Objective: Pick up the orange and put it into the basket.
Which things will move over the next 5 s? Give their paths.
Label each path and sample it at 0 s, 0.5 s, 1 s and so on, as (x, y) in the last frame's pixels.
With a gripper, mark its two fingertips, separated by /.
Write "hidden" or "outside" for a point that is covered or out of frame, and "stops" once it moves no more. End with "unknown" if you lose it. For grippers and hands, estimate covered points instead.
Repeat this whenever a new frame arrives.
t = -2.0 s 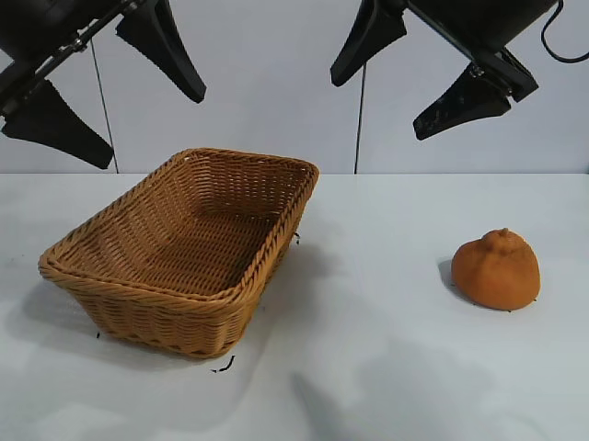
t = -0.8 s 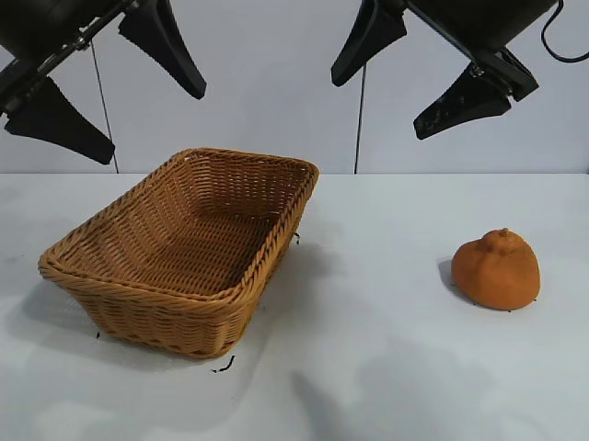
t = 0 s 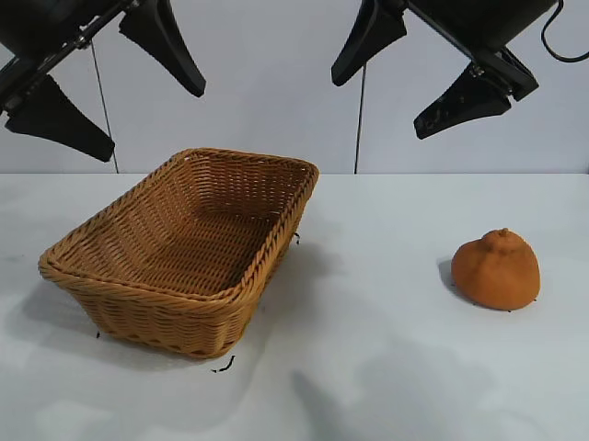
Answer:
brown wicker basket: (180, 252) (180, 252) (180, 252) (180, 252) (180, 252) (180, 252) (180, 252) (180, 252) (183, 250) (214, 229) (233, 198)
left gripper: (109, 158)/(202, 93) (47, 185)/(167, 122) (13, 232)/(146, 160) (33, 283)/(138, 206) (53, 315)/(142, 236) (70, 347)/(151, 268) (93, 360)/(158, 285) (109, 345)/(146, 294) (117, 336)/(130, 299) (138, 289)/(146, 253) (136, 238)/(147, 214)

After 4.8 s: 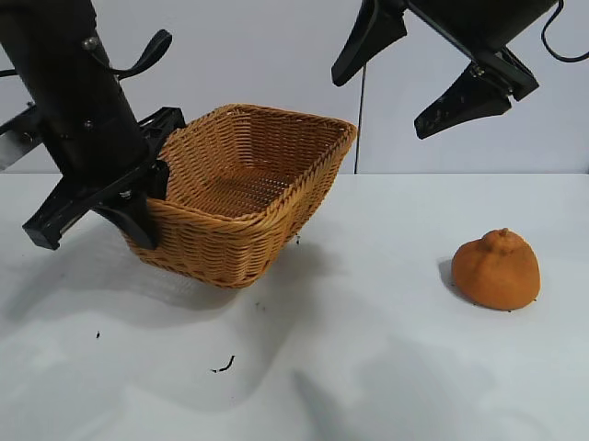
brown wicker basket: (233, 194) (234, 208) (235, 215) (240, 234) (242, 243) (242, 248) (242, 252) stops
left gripper: (152, 247)/(158, 213) (104, 219)/(122, 215) (94, 200)/(118, 208) (105, 216)/(129, 227) (96, 193)/(137, 197) (82, 157)/(143, 153) (67, 122)/(149, 109) (17, 96)/(77, 84) outside outside outside

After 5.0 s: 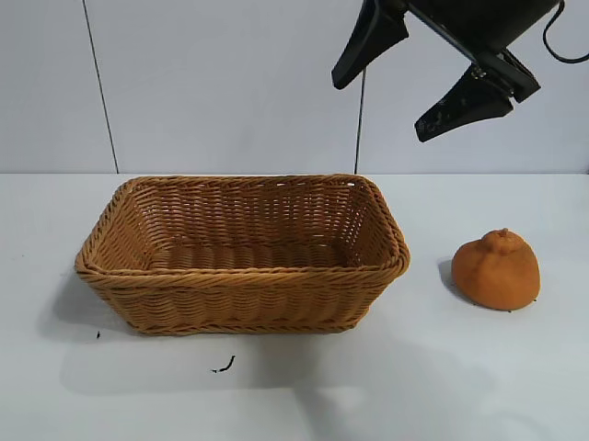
orange with knobby top: (495, 271) (495, 271) (495, 271) (495, 271) (495, 271) (496, 271) (495, 271) (493, 203) (491, 114) (433, 127) (356, 172)
right gripper: (336, 85)/(419, 138) (336, 85)/(419, 138) (364, 117)/(449, 149) (475, 138)/(569, 153) (474, 167)/(566, 185) (457, 232)/(545, 248) (473, 265)/(528, 265) (481, 200)/(525, 192) (483, 110)/(525, 97) (424, 123)/(465, 109) (347, 168)/(387, 155)

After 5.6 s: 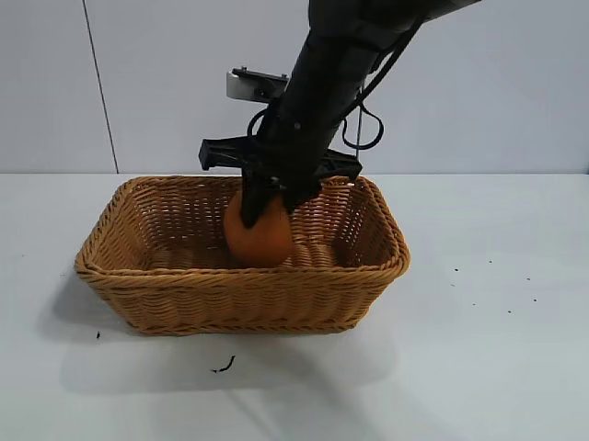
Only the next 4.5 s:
orange with knobby top: (259, 229) (257, 241) (257, 249) stops
right gripper: (248, 226)/(286, 213) (251, 165)/(314, 155) (310, 119)/(387, 112) (430, 112)/(508, 109) (507, 133)/(587, 130) outside outside outside outside outside

